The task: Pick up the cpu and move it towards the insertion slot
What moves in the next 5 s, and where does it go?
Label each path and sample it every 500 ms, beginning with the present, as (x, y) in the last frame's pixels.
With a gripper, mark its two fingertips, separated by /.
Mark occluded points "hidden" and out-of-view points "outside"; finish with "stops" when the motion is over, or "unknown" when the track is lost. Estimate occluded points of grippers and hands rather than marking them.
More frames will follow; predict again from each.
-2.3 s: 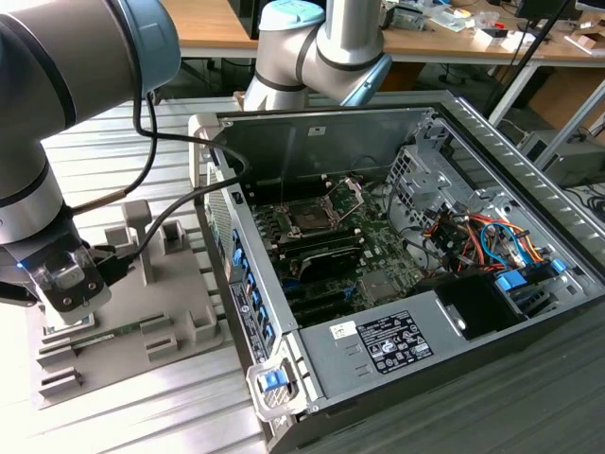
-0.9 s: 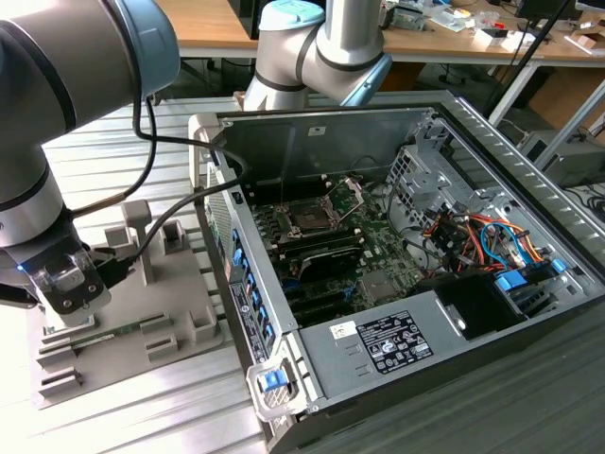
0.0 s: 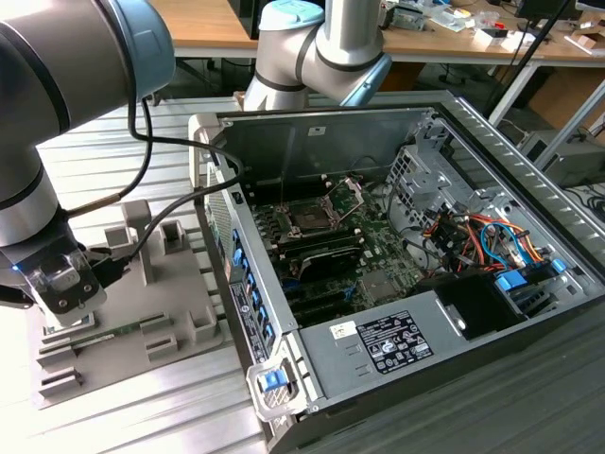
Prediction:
gripper: (67, 308)/(66, 308) (67, 307)/(66, 307) (67, 307)/(66, 307) (67, 307)/(67, 307) (67, 307)/(67, 307) (71, 306)/(63, 308) (82, 303)/(52, 311) (90, 300)/(42, 312) stops

